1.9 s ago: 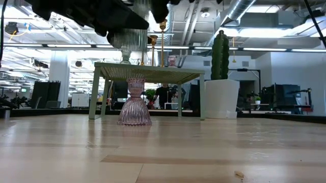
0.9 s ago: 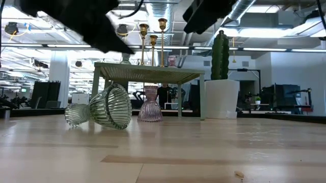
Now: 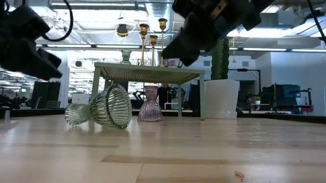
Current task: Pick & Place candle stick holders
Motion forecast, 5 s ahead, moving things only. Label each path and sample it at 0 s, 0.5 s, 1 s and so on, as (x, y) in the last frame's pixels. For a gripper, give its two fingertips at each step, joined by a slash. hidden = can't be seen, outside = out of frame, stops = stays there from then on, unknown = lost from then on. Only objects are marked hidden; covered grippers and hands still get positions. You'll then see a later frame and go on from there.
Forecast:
green ribbed glass candle holder: (101, 108) (100, 108) (101, 108) (103, 108) (108, 108) (114, 107) (122, 107) (132, 104) (144, 99) (175, 105) (176, 105)
left gripper: (62, 76)/(48, 80) (53, 81)/(43, 88) (57, 99)/(31, 106) (69, 110)/(32, 119) (77, 109)/(39, 119) (85, 107)/(45, 119) (93, 106)/(54, 116) (101, 89)/(67, 93) (103, 62)/(71, 60) (99, 69)/(67, 62) (99, 68)/(67, 61)
right gripper: (161, 56)/(187, 66) (155, 56)/(185, 66) (156, 57)/(185, 66) (158, 60)/(186, 68) (161, 64)/(187, 69) (164, 67)/(189, 71) (167, 71)/(191, 73) (171, 75)/(194, 74) (175, 78)/(196, 76) (179, 83)/(196, 80) (188, 90)/(194, 92)

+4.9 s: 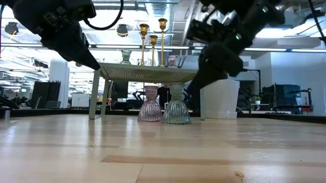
green ribbed glass candle holder: (176, 105) (176, 105) (176, 105) (176, 105) (171, 105) (170, 105) (163, 98) (147, 82) (132, 66) (120, 46) (115, 37)
left gripper: (100, 69)/(68, 62) (96, 65)/(66, 57) (93, 65)/(76, 60) (88, 62)/(83, 63) (85, 59)/(81, 60) (85, 59)/(81, 60) (83, 59)/(79, 61) (76, 59)/(73, 61) (70, 59)/(66, 61) (63, 56)/(59, 59) (59, 51)/(56, 54)
right gripper: (187, 92)/(194, 94) (191, 84)/(198, 86) (190, 85)/(199, 89) (183, 88)/(190, 94) (166, 102)/(179, 97) (164, 97)/(174, 95) (157, 88)/(165, 88) (142, 72)/(150, 71) (127, 56)/(135, 55) (116, 36)/(124, 35) (111, 27)/(119, 27)

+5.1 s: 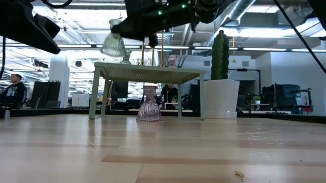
green ribbed glass candle holder: (114, 40) (115, 53) (119, 55) stops
left gripper: (60, 51)/(57, 54) (60, 51)/(57, 54) (61, 51)/(57, 54) (61, 50)/(57, 53) (61, 50)/(57, 53) (61, 50)/(57, 53) (61, 50)/(57, 53) (62, 52)/(58, 55) (67, 55)/(64, 58) (70, 57)/(67, 60) (72, 57)/(68, 60)
right gripper: (111, 31)/(119, 31) (111, 44)/(119, 44) (115, 47)/(124, 47) (114, 40)/(127, 44) (114, 37)/(127, 42) (113, 34)/(126, 39) (111, 26)/(122, 33) (120, 24)/(129, 31) (158, 51)/(163, 54) (165, 74)/(171, 74) (151, 95)/(161, 92)

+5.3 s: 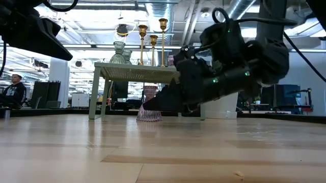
pink ribbed glass candle holder: (149, 105) (149, 105) (149, 105) (149, 105) (149, 105) (148, 105) (147, 105) (146, 105) (144, 104) (113, 104) (106, 104)
right gripper: (143, 107)/(155, 103) (144, 107)/(156, 105) (144, 106)/(156, 107) (145, 103)/(156, 103) (145, 98)/(157, 97) (144, 95)/(156, 98) (142, 92)/(155, 99) (141, 91)/(154, 100) (141, 91)/(154, 101) (145, 102)/(153, 105) (146, 107)/(152, 107)

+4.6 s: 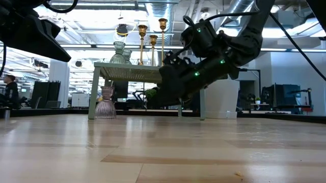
left gripper: (71, 59)/(67, 62) (73, 57)/(70, 60) (75, 55)/(71, 58) (74, 67)/(55, 68) (74, 78)/(24, 87) (73, 90)/(44, 102) (75, 93)/(43, 102) (80, 102)/(37, 106) (84, 106)/(40, 108) (86, 102)/(45, 105) (95, 91)/(67, 91)
right gripper: (146, 105)/(153, 105) (146, 107)/(152, 107) (146, 108)/(151, 109) (145, 103)/(151, 105) (142, 84)/(148, 86) (141, 83)/(148, 85) (141, 82)/(147, 84) (141, 82)/(147, 84) (141, 84)/(147, 86) stops

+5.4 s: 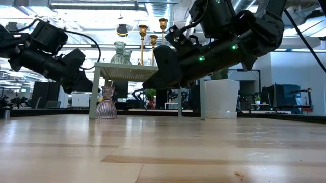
pink ribbed glass candle holder: (106, 104) (109, 104) (111, 104) (112, 104) (114, 104) (113, 104) stops
left gripper: (100, 91)/(69, 94) (106, 97)/(77, 101) (107, 95)/(79, 100) (108, 94)/(81, 99) stops
right gripper: (142, 86)/(148, 88) (142, 86)/(148, 88) (137, 83)/(145, 86) (133, 80)/(141, 84) (128, 77)/(138, 81) (113, 96)/(126, 99) (108, 93)/(122, 96) (107, 89)/(120, 93) (104, 90)/(118, 94) (99, 96)/(115, 99) (94, 102)/(112, 105)

